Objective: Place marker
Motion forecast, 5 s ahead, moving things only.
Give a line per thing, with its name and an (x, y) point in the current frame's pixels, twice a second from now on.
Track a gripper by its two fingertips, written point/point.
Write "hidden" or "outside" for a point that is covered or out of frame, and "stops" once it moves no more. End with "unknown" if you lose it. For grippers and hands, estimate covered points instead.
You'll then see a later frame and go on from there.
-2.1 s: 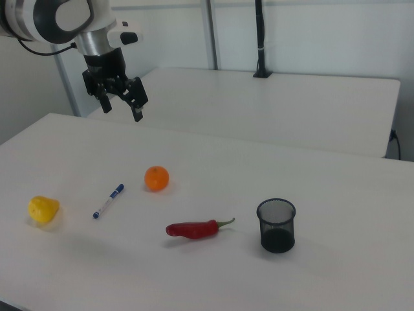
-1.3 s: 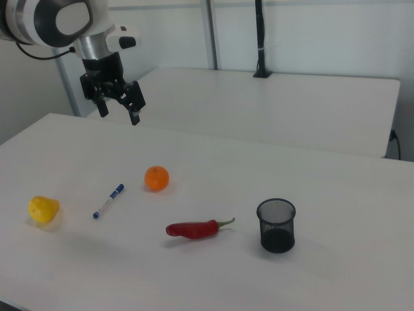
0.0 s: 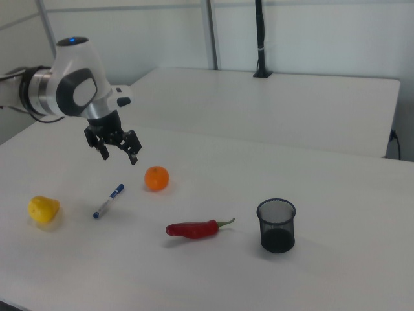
blue and white marker: (109, 201) (109, 201) (109, 201) (110, 200) (113, 198) (116, 197) (119, 175) (122, 149) (125, 123) (177, 112) (214, 125)
gripper: (133, 163)/(107, 158) (129, 188)/(105, 185) (120, 196)/(99, 193) (117, 203)/(107, 202) (116, 204)/(109, 204) (116, 202)/(112, 202) (118, 178)/(114, 177) (109, 147)/(104, 146) (121, 125)/(116, 124) (177, 116)/(171, 115) (226, 118)/(221, 116)

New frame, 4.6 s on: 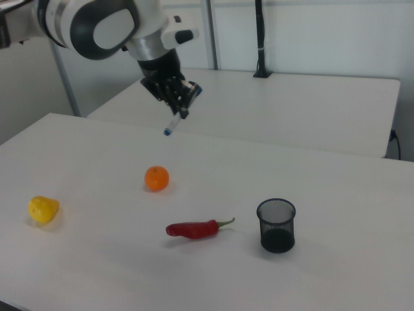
blue and white marker: (183, 111) (218, 127) (253, 142) (286, 158) (288, 173) (289, 188) (284, 202) (280, 215) stops
gripper: (184, 115)/(179, 113) (232, 119)/(226, 117) (266, 138)/(261, 136) (286, 164)/(281, 162) (286, 190)/(281, 188) (289, 193)/(285, 191) (284, 196)/(280, 194) (287, 197)/(277, 193) (285, 196)/(264, 187) (251, 172)/(222, 158) (178, 123)/(151, 107)

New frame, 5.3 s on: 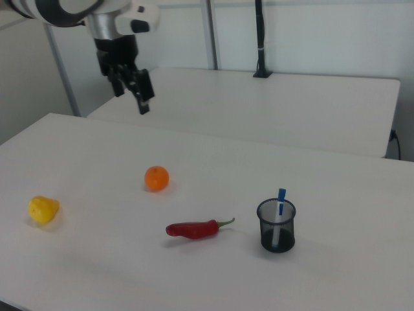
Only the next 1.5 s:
gripper: (145, 111)/(121, 96) (113, 117)/(90, 105) (130, 121)/(102, 114) (135, 121)/(107, 114)

